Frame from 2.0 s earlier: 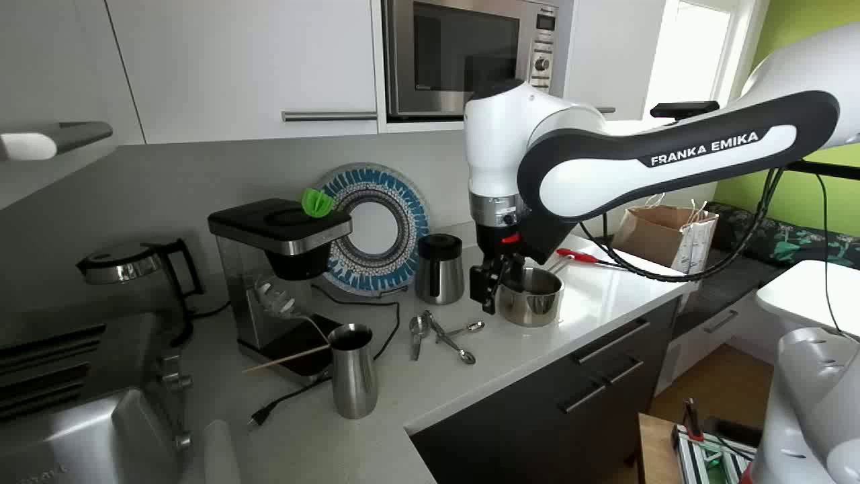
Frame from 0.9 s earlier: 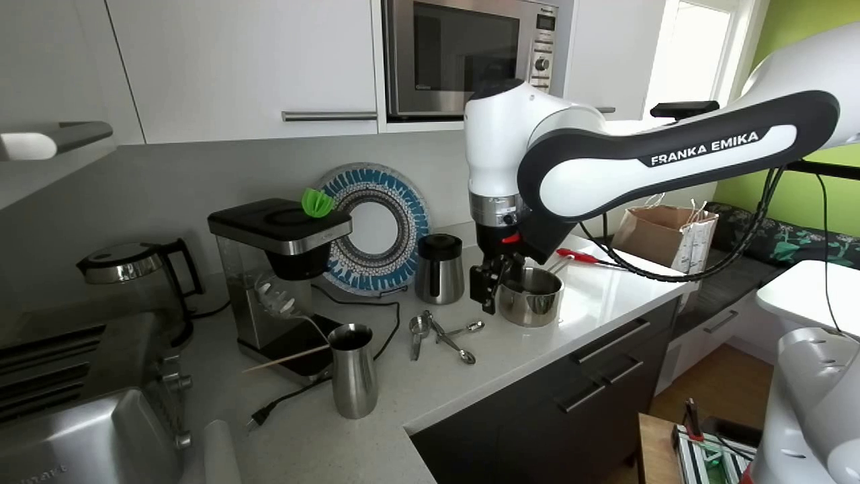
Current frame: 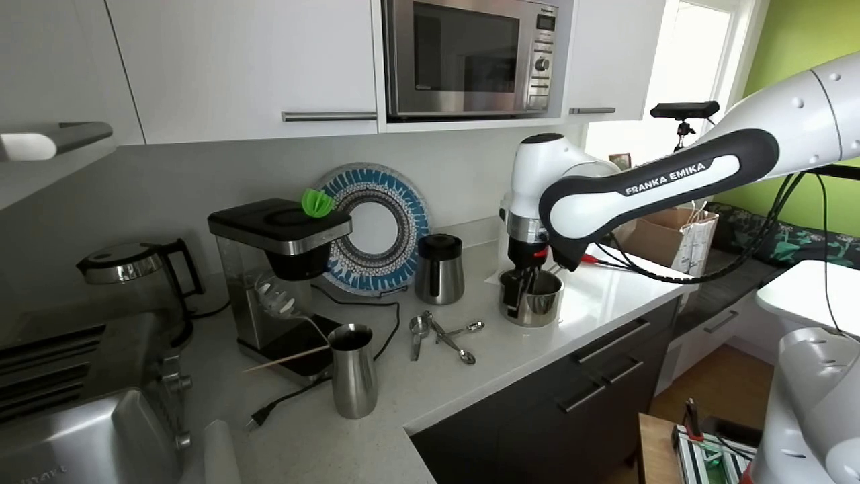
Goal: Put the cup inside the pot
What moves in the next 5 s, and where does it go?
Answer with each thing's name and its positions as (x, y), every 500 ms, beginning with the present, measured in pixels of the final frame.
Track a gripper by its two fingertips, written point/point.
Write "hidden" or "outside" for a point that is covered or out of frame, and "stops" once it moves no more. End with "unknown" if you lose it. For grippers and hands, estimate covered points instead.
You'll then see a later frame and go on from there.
stainless steel cup: (353, 371) (353, 371) (353, 371) (353, 371) (353, 371) (353, 371) (353, 371) (353, 371) (349, 370) (349, 367) (370, 380)
gripper: (527, 293)/(514, 316) (480, 264)/(455, 270) (446, 250)/(416, 252) (417, 283)/(377, 281) (397, 312)/(354, 312) (408, 313)/(367, 317) (398, 320)/(357, 327) (377, 337)/(354, 343) (365, 344)/(363, 344) (366, 339)/(364, 340) (382, 345)/(380, 346)

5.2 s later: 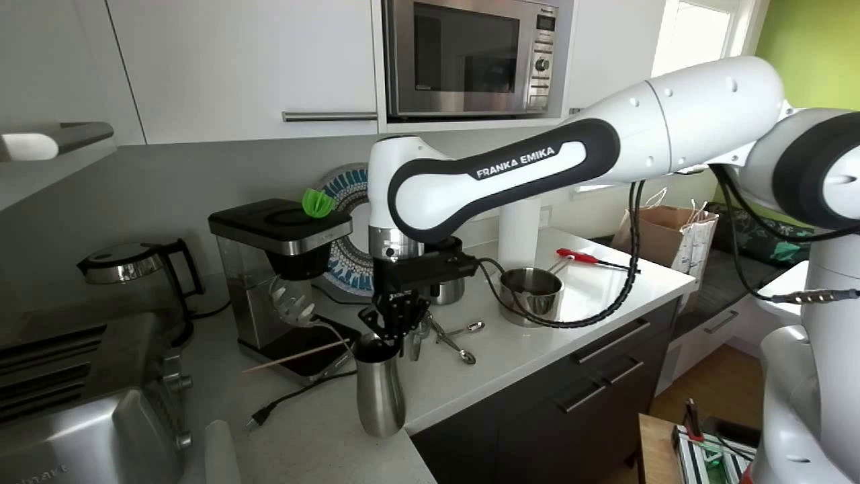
stainless steel cup: (379, 386) (408, 383) (434, 358) (463, 331) (497, 305) (537, 266) (550, 246) (545, 247) (536, 254) (527, 262) (533, 274)
metal pasta spoon: (327, 333) (359, 322) (392, 295) (428, 269) (470, 246) (513, 209) (570, 214) (577, 224) (566, 232) (554, 239) (553, 249)
gripper: (399, 354)/(396, 355) (431, 353)/(429, 354) (435, 347)/(432, 347) (495, 309)/(493, 308) (520, 295)/(518, 295) (561, 252)/(559, 251) (575, 233)/(573, 232) (577, 239)/(575, 238) (565, 242)/(563, 241) (548, 252)/(546, 252) (551, 268)/(550, 267)

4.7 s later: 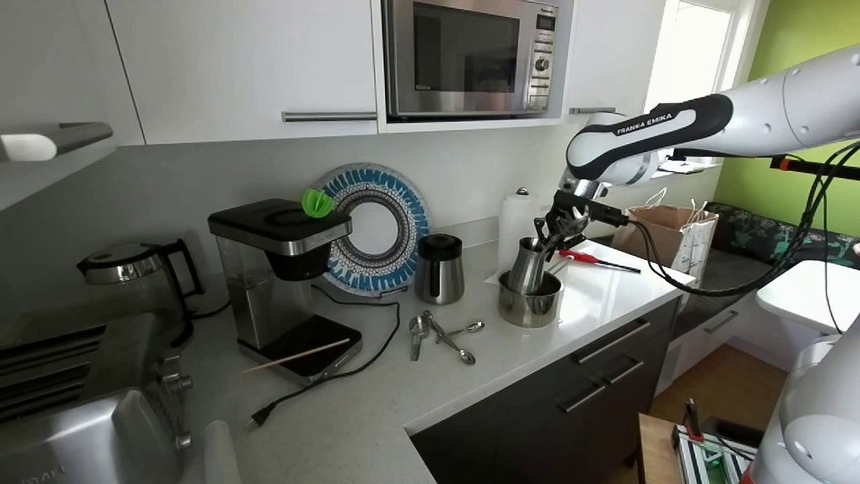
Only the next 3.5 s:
stainless steel cup: (528, 270) (537, 278) (536, 286) stops
gripper: (547, 261)/(545, 260) (555, 271)/(553, 270) (557, 272)/(550, 270) (568, 258)/(543, 251) (597, 220)/(563, 213) (616, 178)/(583, 177) (595, 155)/(569, 161) (532, 145)/(515, 157)

